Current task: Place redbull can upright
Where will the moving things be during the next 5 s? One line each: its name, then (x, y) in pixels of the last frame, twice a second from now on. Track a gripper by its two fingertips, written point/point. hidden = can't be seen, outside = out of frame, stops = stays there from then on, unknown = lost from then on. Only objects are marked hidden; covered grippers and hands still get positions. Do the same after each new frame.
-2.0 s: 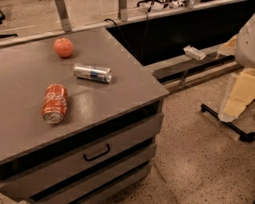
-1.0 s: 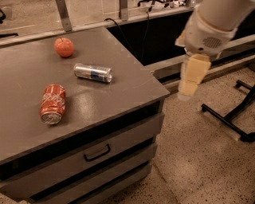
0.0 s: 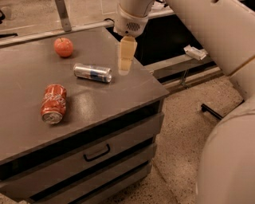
silver and blue Red Bull can: (93, 73) (93, 73) (93, 73) (93, 73) (93, 73) (93, 73) (93, 73) (96, 69) (97, 66) (97, 64) (97, 63)
robot gripper: (124, 73)/(115, 31) (114, 74)/(109, 34) (103, 75)/(102, 36) (95, 77)/(96, 40) (88, 80)/(92, 47) (81, 83)/(89, 54) (80, 82)/(84, 67) (84, 76)/(87, 64) (86, 72)/(87, 60) (86, 69)/(86, 55) (86, 65)/(84, 51)

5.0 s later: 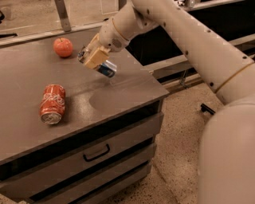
silver and blue Red Bull can: (97, 63) (96, 61) (94, 56) (92, 56) (88, 56) (85, 56) (84, 56) (87, 60) (89, 63) (92, 67) (94, 68)
robot gripper: (86, 65)/(84, 51) (84, 62)/(88, 46) (82, 57)/(87, 41) (80, 56)/(86, 40) (78, 55)/(85, 40) (76, 53)/(83, 40) (76, 53)/(84, 40) (78, 56)/(88, 44) (79, 59)/(88, 47) (82, 64)/(94, 47) (86, 75)/(106, 43)

